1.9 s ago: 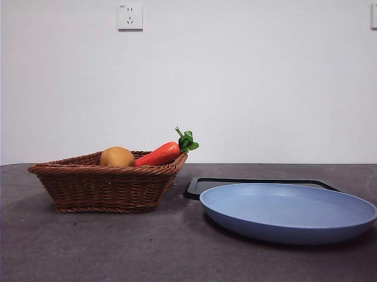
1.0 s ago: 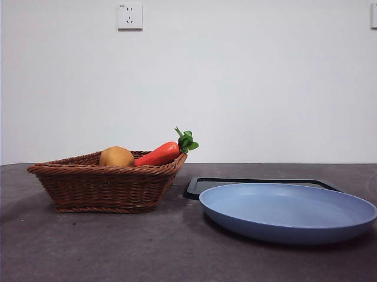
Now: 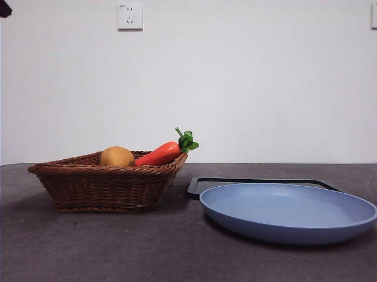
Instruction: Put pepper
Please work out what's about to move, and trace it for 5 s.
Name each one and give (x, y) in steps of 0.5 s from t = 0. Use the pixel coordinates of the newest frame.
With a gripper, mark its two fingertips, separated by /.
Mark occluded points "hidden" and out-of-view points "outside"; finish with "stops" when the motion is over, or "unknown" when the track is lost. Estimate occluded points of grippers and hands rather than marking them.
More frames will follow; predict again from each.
blue plate: (289, 213) (289, 213) (289, 213) (289, 213) (289, 209) (294, 183) (301, 108) (304, 75) (304, 73) (303, 72) (291, 85)
left gripper: (10, 14)/(29, 0) outside outside outside outside (29, 42)/(57, 16) (81, 90)/(111, 79) (114, 161)/(143, 160) (119, 182)/(138, 181) (122, 178)/(130, 181) (145, 141)/(155, 144)
right gripper: outside outside (368, 75)/(376, 90) (335, 173)/(371, 186) (335, 198)/(365, 206) (348, 169)/(364, 179) (364, 96)/(374, 106) (373, 64)/(376, 75) (373, 62)/(376, 73) (372, 61)/(376, 72) (358, 76)/(364, 85)

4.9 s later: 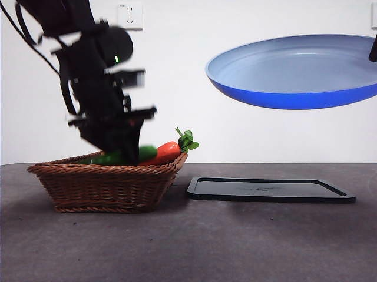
blue plate: (303, 72) (260, 120) (245, 144) (246, 147) (248, 144) (265, 144) (268, 161) (264, 178) stops
green pepper: (118, 159) (179, 92) (210, 108) (224, 138) (239, 136) (268, 139) (274, 158) (270, 176) stops
left gripper: (126, 159)/(135, 164) (192, 97)/(204, 92) (223, 118)/(237, 114) (237, 145)/(251, 144) (235, 117)/(256, 112) outside outside outside outside outside outside
right gripper: (372, 61)/(376, 71) (322, 116)/(330, 119) (306, 140)/(314, 140) (307, 141)/(316, 141) (309, 140)/(319, 140) (321, 141)/(328, 145) (319, 159)/(325, 163) (316, 157)/(325, 162) (325, 116)/(342, 125) outside outside

